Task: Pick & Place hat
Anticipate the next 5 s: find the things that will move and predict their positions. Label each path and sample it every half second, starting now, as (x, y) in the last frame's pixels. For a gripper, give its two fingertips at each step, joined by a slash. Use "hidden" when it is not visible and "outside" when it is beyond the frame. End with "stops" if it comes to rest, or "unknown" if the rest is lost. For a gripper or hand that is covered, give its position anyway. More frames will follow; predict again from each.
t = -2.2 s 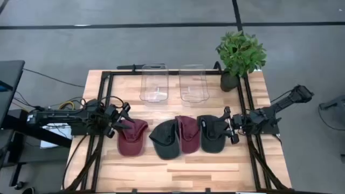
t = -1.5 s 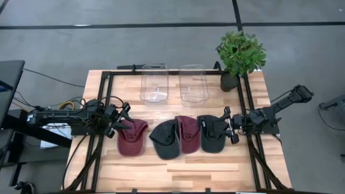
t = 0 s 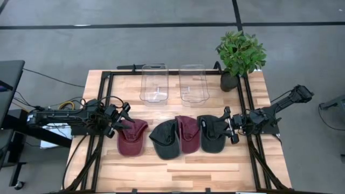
robot's left gripper: (135, 123)/(132, 128) (135, 123)/(132, 128) (135, 123)/(132, 128) (135, 123)/(132, 128) (135, 123)/(132, 128) (135, 123)/(132, 128) (135, 123)/(132, 128) (135, 123)/(132, 128) (135, 123)/(132, 128) (134, 120)/(131, 126) (145, 122)/(143, 127)
robot's right gripper: (214, 132)/(212, 122) (214, 132)/(212, 122) (214, 131)/(212, 121) (216, 128)/(214, 118) (228, 125)/(223, 115) (212, 137)/(209, 128) (212, 146)/(208, 137) (207, 148)/(204, 139) (201, 153)/(199, 144) (201, 151)/(200, 143) (203, 140)/(204, 132)

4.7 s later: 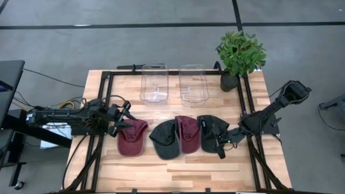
dark gray baseball cap: (212, 133) (212, 133) (212, 133) (212, 133) (212, 133) (212, 133) (207, 134) (204, 127) (202, 118) (187, 112) (178, 113)
robot's left gripper: (138, 121)/(136, 126) (147, 124)/(145, 129) (147, 123)/(145, 128) (147, 123)/(146, 128) (148, 122)/(146, 127) (148, 122)/(146, 127) (148, 122)/(146, 127) (148, 122)/(146, 127) (148, 122)/(146, 127) (149, 119)/(147, 124) (147, 114)/(144, 120)
robot's right gripper: (202, 148)/(201, 140) (211, 134)/(214, 127) (226, 137)/(233, 132) (225, 142)/(232, 137) (220, 145)/(226, 141) (216, 146)/(223, 141) (219, 143)/(219, 142) (225, 134)/(225, 134) (217, 125)/(217, 125) (206, 117)/(206, 117) (199, 117)/(199, 117)

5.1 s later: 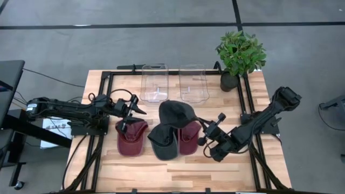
dark gray baseball cap: (177, 114) (172, 116) (169, 119) (169, 122) (169, 124) (168, 124) (166, 123) stops
robot's left gripper: (146, 114)/(144, 120) (146, 114)/(144, 120) (150, 116)/(148, 121) (153, 113)/(152, 118) (153, 113)/(152, 118) (153, 117)/(151, 122) (154, 114)/(154, 119) (154, 113)/(154, 117) (154, 112)/(154, 117) (154, 113)/(154, 116) (154, 114)/(154, 114)
robot's right gripper: (198, 118)/(198, 118) (193, 119)/(193, 119) (191, 120)/(191, 120) (192, 124)/(192, 124) (192, 125)/(192, 125) (191, 124)/(191, 123) (189, 123)/(190, 123) (190, 124)/(190, 124) (188, 123)/(188, 123) stops

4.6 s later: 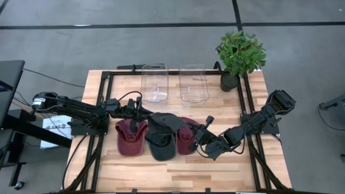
dark gray baseball cap: (164, 123) (164, 124) (163, 124) (163, 126) (163, 127) (154, 133) (145, 139) (148, 141) (151, 144) (152, 145) (147, 147)
robot's left gripper: (154, 114)/(154, 116) (154, 114)/(154, 115) (154, 114)/(154, 114) (154, 114)/(154, 114) (152, 112)/(152, 112) (149, 115)/(149, 115) (143, 128)/(143, 128) (142, 136)/(142, 137) (149, 136)/(149, 136) (151, 135)/(151, 135) (145, 134)/(145, 134)
robot's right gripper: (187, 123)/(187, 123) (186, 124)/(186, 123) (184, 127)/(186, 124) (183, 131)/(186, 123) (181, 134)/(184, 126) (180, 135)/(182, 127) (176, 131)/(178, 123) (167, 135)/(166, 128) (167, 134)/(165, 128) (167, 135)/(165, 131) (163, 138)/(162, 134)

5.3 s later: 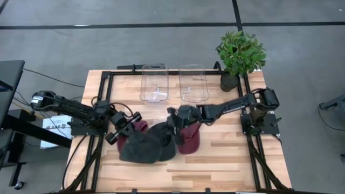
dark gray baseball cap: (141, 148) (137, 147) (133, 148) stops
robot's left gripper: (136, 140)/(136, 140) (131, 141)/(131, 142) (130, 141)/(130, 141) (129, 140)/(129, 141) (127, 141)/(127, 141) (127, 140)/(127, 140) (128, 139)/(128, 139) (128, 138)/(128, 138) (130, 136)/(130, 136) (130, 136)/(130, 136) (132, 134)/(132, 134)
robot's right gripper: (161, 134)/(160, 130) (161, 138)/(160, 136) (158, 140)/(156, 137) (156, 138)/(154, 135) (156, 138)/(155, 135) (154, 142)/(153, 139) (155, 144)/(154, 141) (154, 145)/(153, 142) (154, 147)/(152, 144) (152, 145)/(151, 143) (151, 144)/(150, 142)

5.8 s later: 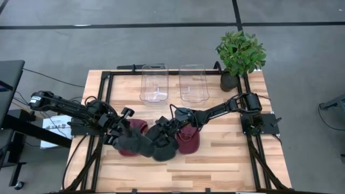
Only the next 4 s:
dark gray baseball cap: (134, 144) (134, 144) (143, 141) (154, 136) (153, 138) (149, 142) (150, 142) (154, 140) (156, 139)
robot's left gripper: (130, 137)/(128, 140) (122, 137)/(116, 143) (125, 134)/(119, 141) (146, 123)/(143, 131) (148, 126)/(146, 129) (143, 129)/(143, 129) (143, 129)/(143, 129) (146, 130)/(146, 130) (147, 128)/(147, 128)
robot's right gripper: (151, 144)/(151, 144) (153, 145)/(153, 145) (164, 141)/(164, 141) (174, 139)/(174, 138) (174, 138)/(174, 138) (179, 137)/(179, 136) (180, 138)/(179, 135) (176, 134)/(175, 127) (174, 137)/(172, 130)

